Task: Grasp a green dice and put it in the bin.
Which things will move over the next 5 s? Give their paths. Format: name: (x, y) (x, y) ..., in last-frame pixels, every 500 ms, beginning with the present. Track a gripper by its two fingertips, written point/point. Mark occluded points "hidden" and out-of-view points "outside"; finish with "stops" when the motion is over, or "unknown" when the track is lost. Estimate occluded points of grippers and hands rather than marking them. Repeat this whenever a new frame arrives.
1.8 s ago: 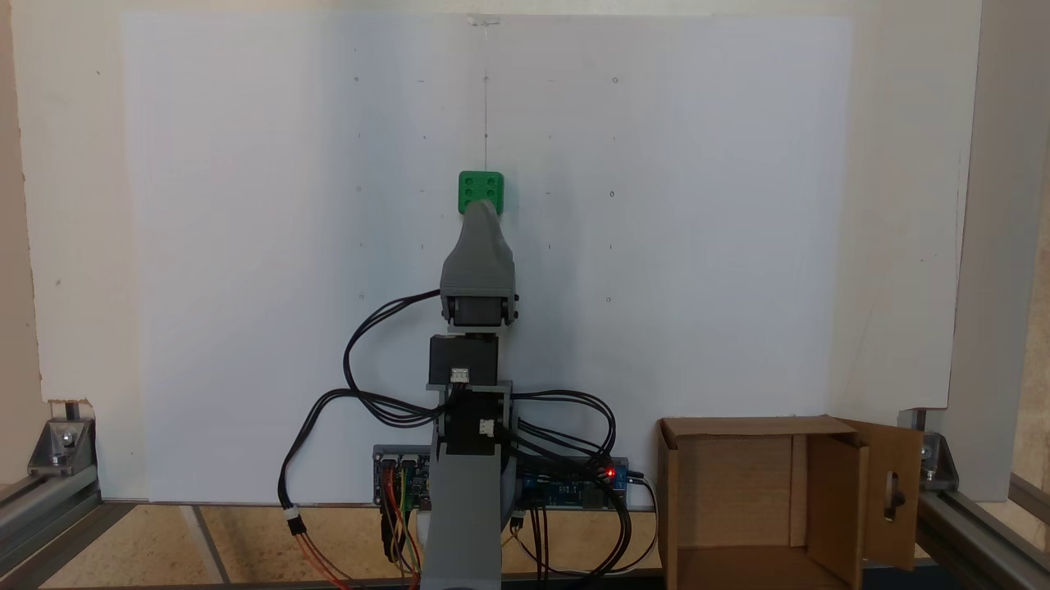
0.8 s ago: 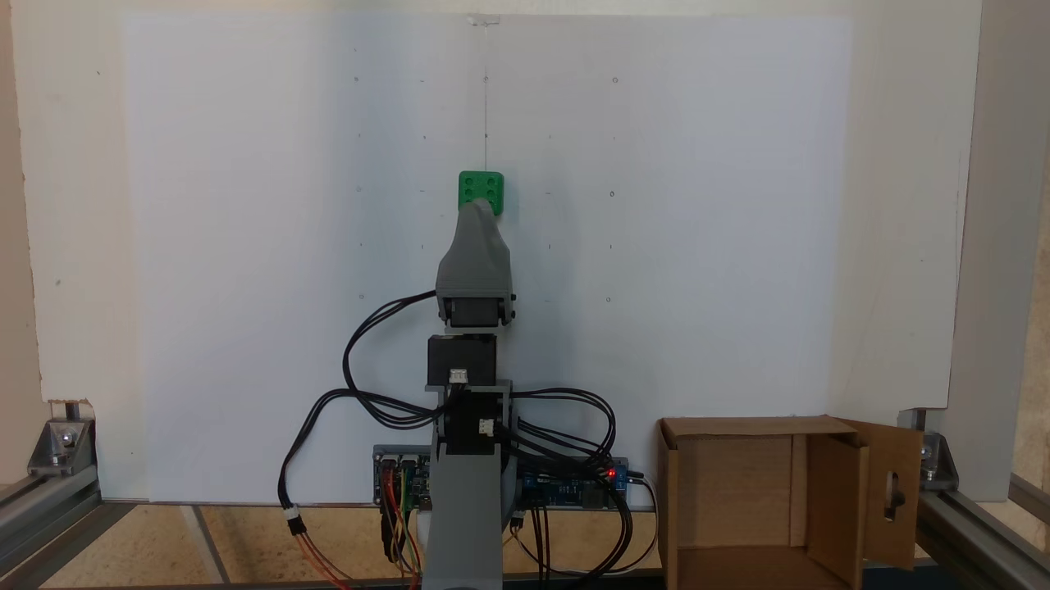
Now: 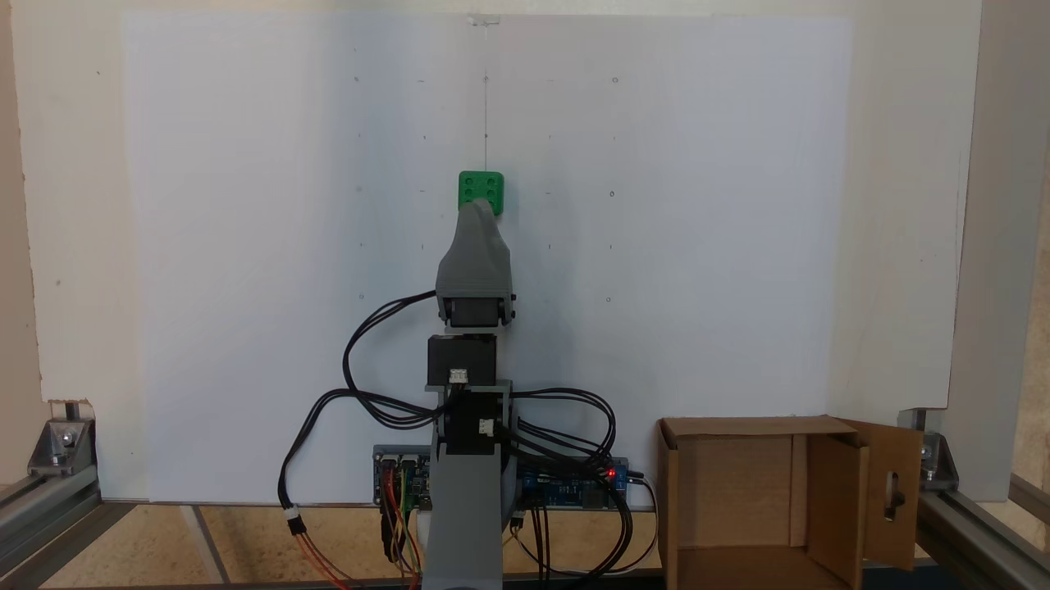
gripper: (470, 208)/(476, 210) (470, 208)/(477, 210) (471, 156)/(478, 171) (470, 141)/(469, 188) (477, 162)/(469, 232) (477, 150)/(470, 219) (488, 149)/(478, 218) (490, 148)/(480, 217) (487, 156)/(477, 222) (480, 158)/(473, 222) (481, 151)/(474, 214)

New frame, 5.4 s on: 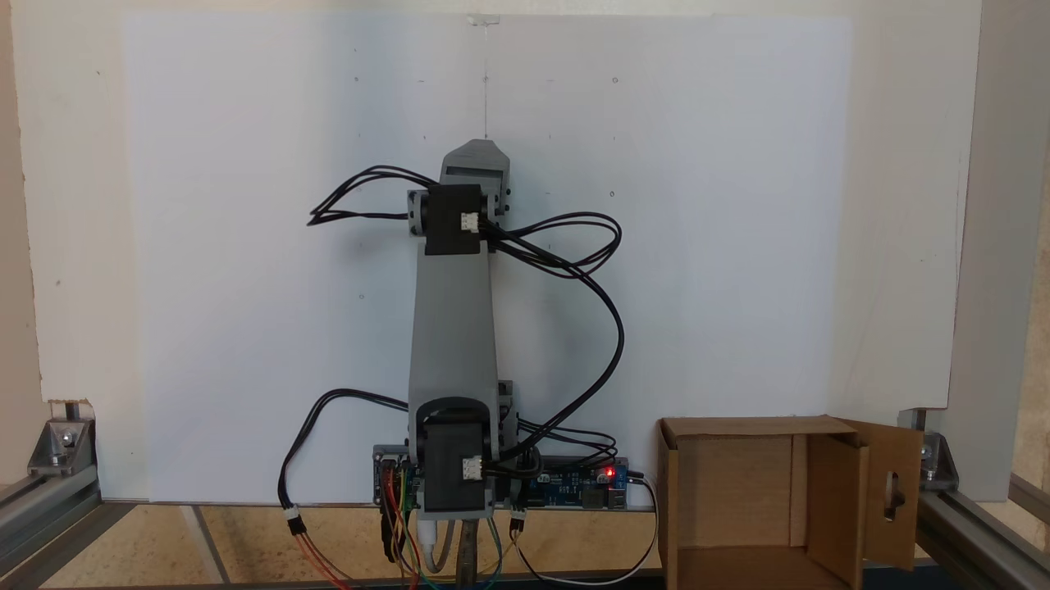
green dice: hidden hidden hidden hidden hidden (641, 264) (701, 354) (755, 441) (779, 485) (776, 503) (766, 514)
gripper: (483, 150)/(476, 212) (493, 148)/(483, 209) (490, 158)/(483, 209) (488, 179)/(483, 209) (499, 172)/(491, 207) (571, 203)/(553, 236) (756, 337)/(722, 355) (810, 464)/(774, 468) (826, 504)/(792, 504) (890, 505)/(820, 501) (878, 207)/(796, 237)

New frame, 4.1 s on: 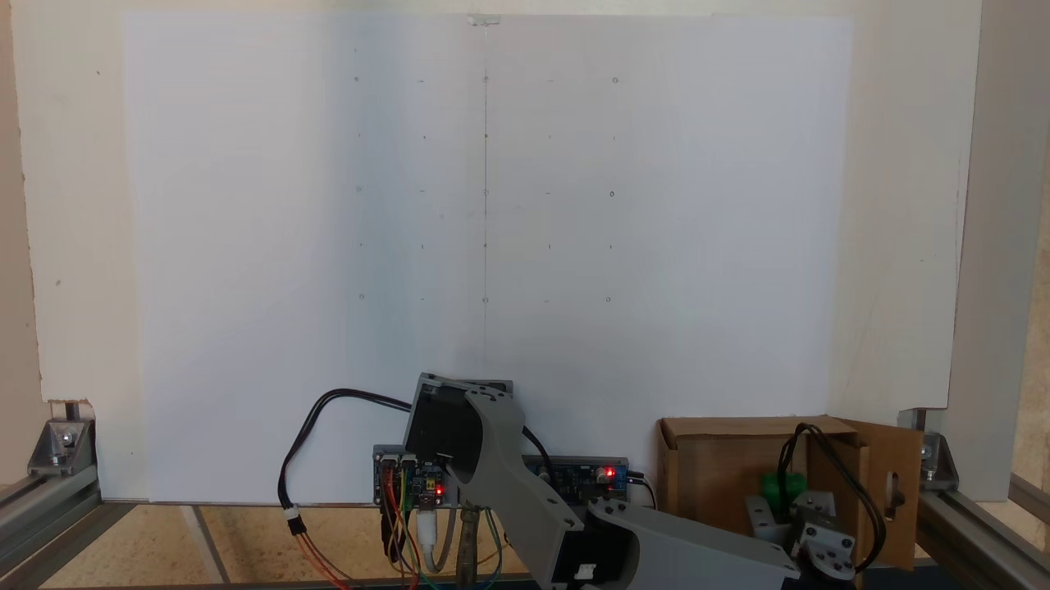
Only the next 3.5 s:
green dice: (784, 493) (774, 505) (764, 517) (756, 526) stops
gripper: (830, 505)/(793, 505) (916, 488)/(838, 481) (804, 142)/(737, 187) (502, 92)/(498, 151) (455, 146)/(461, 180) (457, 182)/(462, 189) (482, 207)/(484, 205) (482, 208)/(485, 207)

